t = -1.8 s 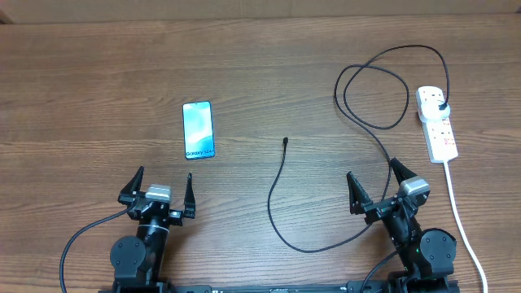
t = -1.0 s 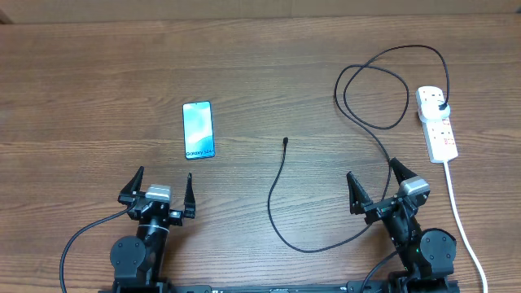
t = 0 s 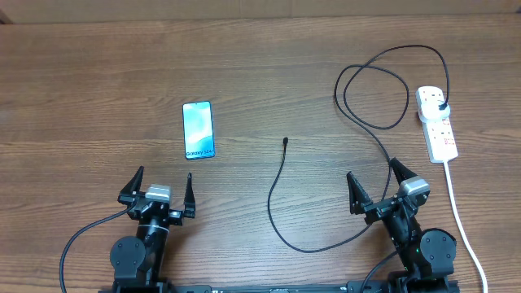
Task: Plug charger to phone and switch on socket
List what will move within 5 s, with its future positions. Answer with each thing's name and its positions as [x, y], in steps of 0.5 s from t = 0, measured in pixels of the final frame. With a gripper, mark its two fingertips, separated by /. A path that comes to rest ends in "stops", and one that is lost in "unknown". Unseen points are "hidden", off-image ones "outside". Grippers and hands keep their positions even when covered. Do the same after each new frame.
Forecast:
robot's left gripper: [144, 169]/[188, 175] [143, 168]/[188, 174] [130, 162]/[180, 167] [128, 156]/[178, 161] [129, 135]/[180, 142] [134, 137]/[184, 145] [135, 138]/[184, 146] [136, 139]/[185, 147] [141, 129]/[187, 134] [152, 124]/[195, 126] [164, 129]/[202, 129]

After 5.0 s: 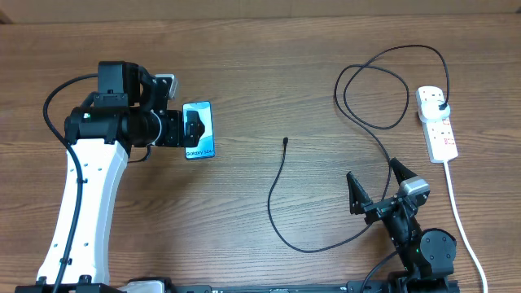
robot's left gripper: [164, 129]/[202, 129] [154, 124]/[194, 121] [161, 130]/[198, 125] [161, 125]/[198, 121] [157, 122]/[195, 118] [166, 126]/[202, 123] [169, 108]/[207, 105] [175, 119]/[210, 116] [176, 114]/[211, 111] [178, 121]/[213, 119] [179, 125]/[213, 123]

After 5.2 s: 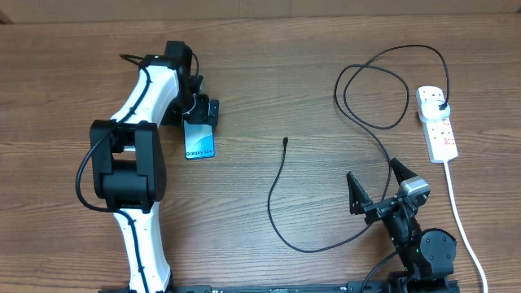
blue-screen smartphone: [199, 129] [201, 131] [201, 131] [200, 132] [199, 132] [199, 128] [199, 115] [199, 103] [210, 108] [210, 116] [208, 133]
robot's left gripper: [182, 125]/[216, 124] [186, 125]/[220, 126] [185, 127]/[219, 128] [183, 129]/[214, 132] [186, 130]/[215, 133] [186, 135]/[213, 137] [187, 119]/[214, 121] [187, 100]/[216, 100] [204, 109]/[231, 102] [200, 120]/[226, 115] [196, 133]/[222, 129]

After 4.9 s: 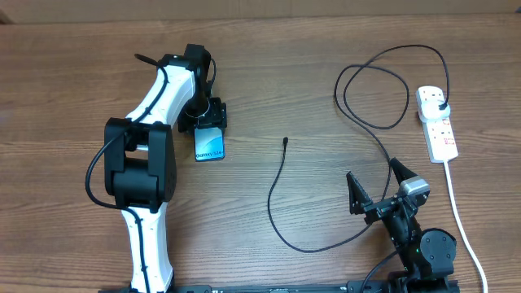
blue-screen smartphone: [208, 133] [209, 133] [210, 133] [210, 133] [210, 133] [209, 133] [209, 135] [216, 131] [229, 122] [250, 118] [266, 115]
robot's left gripper: [197, 133]/[222, 129] [196, 133]/[222, 130] [194, 134]/[225, 131] [195, 134]/[226, 133] [194, 135]/[226, 134] [195, 135]/[225, 135] [196, 136]/[224, 135] [200, 139]/[226, 138] [220, 121]/[246, 115] [251, 123]/[271, 106] [261, 122]/[277, 99]

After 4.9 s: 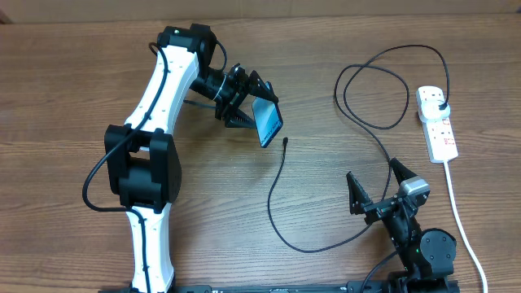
robot's left gripper: [260, 123]/[277, 100] [261, 122]/[277, 99] [262, 122]/[278, 98] [264, 121]/[279, 96] [265, 121]/[280, 94] [265, 121]/[279, 95] [264, 122]/[279, 96] [264, 122]/[279, 96] [268, 120]/[281, 91] [269, 120]/[281, 90] [260, 127]/[275, 100]
robot's right gripper: [350, 174]/[390, 160] [350, 174]/[390, 160] [350, 174]/[390, 160] [350, 174]/[390, 160] [350, 174]/[390, 160] [351, 173]/[391, 160] [347, 176]/[383, 162] [346, 178]/[381, 167] [341, 173]/[374, 164] [334, 182]/[364, 181] [326, 143]/[350, 149]

